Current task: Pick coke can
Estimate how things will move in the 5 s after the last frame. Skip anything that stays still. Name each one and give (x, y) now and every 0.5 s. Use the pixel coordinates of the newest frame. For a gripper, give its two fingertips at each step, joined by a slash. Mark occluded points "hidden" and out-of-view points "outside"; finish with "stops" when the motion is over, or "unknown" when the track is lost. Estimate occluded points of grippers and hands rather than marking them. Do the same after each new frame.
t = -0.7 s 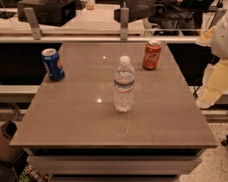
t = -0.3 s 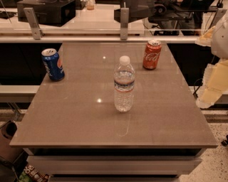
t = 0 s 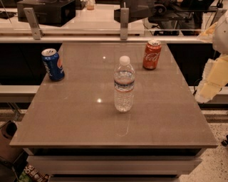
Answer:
robot gripper with yellow fingers: (199, 100)/(198, 38) (191, 89)/(198, 32) (183, 81)/(196, 30) (175, 74)/(193, 30) (166, 68)/(190, 30) (158, 63)/(182, 32) (151, 59)/(175, 34) (146, 57)/(167, 36) (143, 55)/(157, 39) (142, 52)/(149, 42) (142, 52)/(148, 43)

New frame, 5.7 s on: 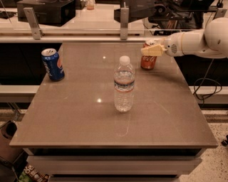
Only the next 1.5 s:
red Coca-Cola can: (149, 54) (149, 51) (151, 44) (153, 33)
robot gripper with yellow fingers: (141, 51)/(146, 44) (141, 47)/(146, 40) (142, 42)/(147, 34) (144, 31)/(149, 23)

